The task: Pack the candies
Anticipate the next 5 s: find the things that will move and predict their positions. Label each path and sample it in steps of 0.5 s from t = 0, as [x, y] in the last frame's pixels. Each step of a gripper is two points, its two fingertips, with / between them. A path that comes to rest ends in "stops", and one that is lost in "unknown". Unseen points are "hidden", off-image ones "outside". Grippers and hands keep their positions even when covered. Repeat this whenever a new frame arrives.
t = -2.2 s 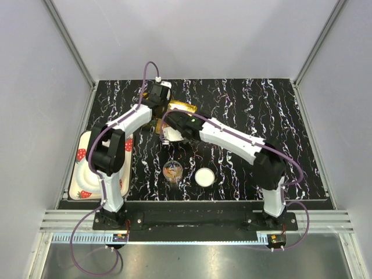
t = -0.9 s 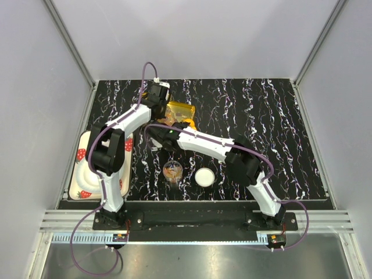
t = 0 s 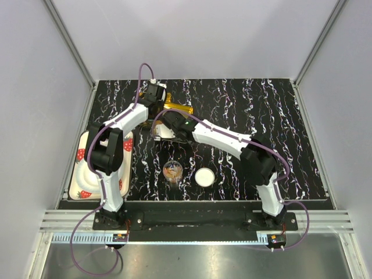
orange plastic scoop: hidden hidden [184, 126] [188, 126] [191, 127] hidden hidden hidden [183, 134] [188, 136] [195, 135]
right gripper: [185, 129]/[187, 124] [188, 129]/[189, 124] [189, 129]/[191, 125] [192, 129]/[192, 125] [193, 130]/[194, 125] [191, 132]/[191, 128] [187, 135]/[188, 130] [187, 136]/[189, 131] [191, 139]/[193, 135] [195, 140]/[197, 136] [202, 140]/[204, 135]

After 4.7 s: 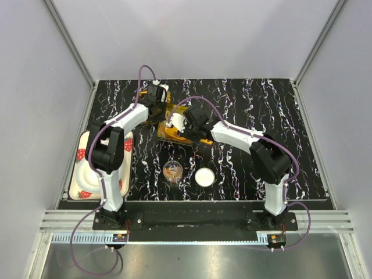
gold tin of colorful gummy candies: [177, 124] [176, 123] [175, 121] [175, 121] [178, 121] [180, 121] [181, 121] [182, 122] [183, 123] [189, 122] [194, 121]
orange plastic scoop: [189, 135] [198, 135] [206, 134] [209, 140] [202, 151] [194, 162] hidden hidden [201, 151] [223, 135] [245, 119]
left gripper: [160, 119]/[164, 120] [159, 117]/[163, 118] [158, 115]/[162, 117] [158, 115]/[163, 117] [161, 116]/[165, 117] [163, 116]/[168, 117] [164, 115]/[169, 116] [165, 115]/[170, 117] [167, 115]/[172, 117] [173, 114]/[178, 115] [179, 112]/[183, 113]
right gripper: [196, 140]/[198, 135] [205, 140]/[207, 135] [214, 140]/[215, 135] [218, 144]/[219, 140] [211, 155]/[212, 150] [203, 163]/[203, 159] [199, 163]/[198, 159] [200, 159]/[198, 154] [204, 152]/[202, 148] [225, 139]/[226, 135] [246, 125]/[250, 122]

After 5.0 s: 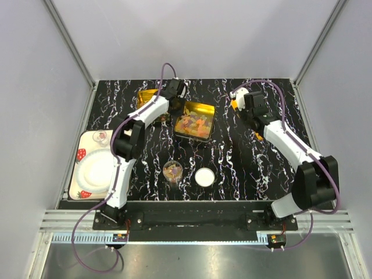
gold tin of colorful gummy candies: [195, 121] [197, 117] stops
orange plastic scoop: [246, 119] [238, 117] [233, 115] [230, 116] stops
round jar lid: [205, 177] [205, 177] [205, 177] [205, 177] [205, 177] [205, 177] hidden hidden hidden [206, 159] [208, 157]
left gripper: [179, 112]/[184, 113] [182, 109]/[187, 110] [184, 108]/[188, 109] [182, 107]/[190, 108] [182, 119]/[193, 118] [185, 141]/[196, 137] [192, 170]/[201, 159] [197, 188]/[204, 171] [201, 186]/[205, 173] [199, 166]/[203, 158] [201, 162]/[203, 157]
right gripper: [247, 124]/[251, 121] [239, 122]/[243, 120] [233, 119]/[238, 117] [230, 119]/[237, 117] [232, 117]/[241, 115] [236, 112]/[246, 111] [243, 121]/[252, 122] [246, 130]/[256, 132] [248, 130]/[257, 132] [247, 136]/[257, 145] [239, 150]/[248, 159]

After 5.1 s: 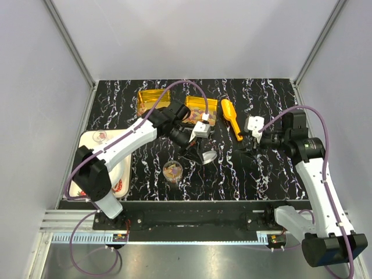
round jar lid: [208, 157] [210, 158] [212, 158] [211, 161] [210, 161] [207, 160] [208, 158] [208, 157] [208, 156] [207, 147] [205, 140]
left gripper: [201, 162]/[203, 157] [202, 163]/[205, 159] [203, 163]/[205, 159] [202, 162]/[205, 159] [196, 160]/[203, 153] [193, 155]/[203, 144] [192, 153]/[200, 142] [200, 159]/[206, 148] [201, 157]/[205, 150] [201, 147]/[204, 144] [200, 139]/[203, 137]
right gripper: [238, 151]/[247, 160] [227, 143]/[229, 162] [218, 148]/[219, 163] [217, 155]/[217, 162] [217, 156]/[217, 161] [213, 154]/[212, 159] [213, 153]/[212, 158] [214, 152]/[213, 158] [215, 148]/[213, 157] [226, 145]/[225, 155] [227, 143]/[228, 153]

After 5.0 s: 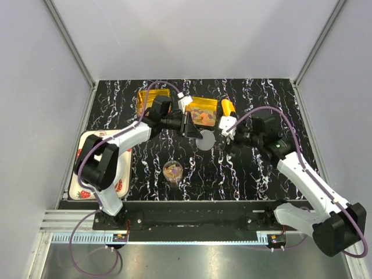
round jar lid: [205, 140] [206, 135] [205, 133] [204, 133] [204, 134] [203, 134] [202, 133] [202, 133] [206, 136] [209, 138] [213, 138]
left gripper: [200, 139]/[203, 137] [201, 133]/[204, 131] [200, 131]/[203, 128] [199, 130]/[203, 128] [199, 131]/[203, 128] [199, 131]/[203, 128] [197, 130]/[201, 127] [196, 132]/[200, 126] [174, 148]/[183, 144] [153, 164]/[167, 161] [154, 177]/[170, 165]
right gripper: [226, 143]/[227, 153] [219, 139]/[219, 150] [211, 137]/[212, 149] [209, 137]/[210, 149] [207, 137]/[209, 149] [206, 137]/[208, 149] [204, 136]/[206, 147] [204, 136]/[206, 146] [208, 135]/[210, 147] [213, 135]/[213, 148] [218, 134]/[219, 149]

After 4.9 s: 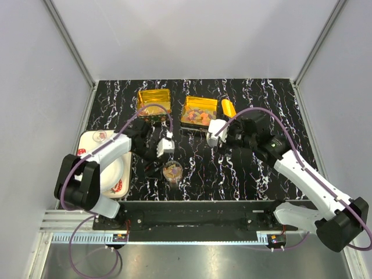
round jar lid: [212, 137] [218, 139] [224, 138] [229, 135] [228, 138] [225, 148] [221, 156] [214, 160] [209, 163] [206, 166] [205, 167]
clear jar with candies: [173, 172] [175, 172] [195, 170] [208, 168] [208, 167] [209, 168] [208, 170] [207, 170] stops
left gripper: [151, 176]/[167, 164] [164, 182]/[178, 169] [187, 180]/[200, 166] [201, 179]/[211, 161] [204, 179]/[208, 157] [205, 180]/[208, 158] [205, 181]/[207, 161] [205, 181]/[207, 161] stops
right gripper: [216, 134]/[217, 148] [222, 136]/[223, 151] [228, 134]/[230, 149] [233, 132]/[235, 147] [232, 134]/[232, 149] [228, 141]/[228, 157] [224, 149]/[224, 165] [216, 152]/[219, 168] [211, 155]/[215, 171] [207, 158]/[212, 173] [205, 159]/[211, 173]

